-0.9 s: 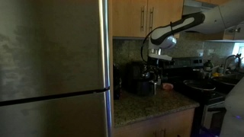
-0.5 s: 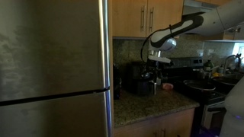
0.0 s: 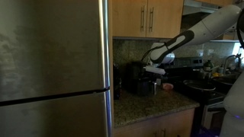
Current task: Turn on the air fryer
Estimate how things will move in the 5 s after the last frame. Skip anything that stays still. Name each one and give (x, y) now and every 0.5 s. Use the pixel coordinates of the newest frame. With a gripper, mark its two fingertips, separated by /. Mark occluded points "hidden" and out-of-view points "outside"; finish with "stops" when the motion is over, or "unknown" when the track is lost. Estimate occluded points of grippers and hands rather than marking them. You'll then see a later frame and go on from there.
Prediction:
gripper: (150, 84)/(140, 82) (150, 83)/(140, 82) (148, 77)/(140, 78) (149, 77)/(141, 79) (149, 79)/(141, 80) (148, 78)/(140, 79) (147, 78)/(139, 78) (147, 77)/(139, 77) (145, 74)/(137, 73) (143, 71)/(135, 70) (146, 75)/(137, 75)

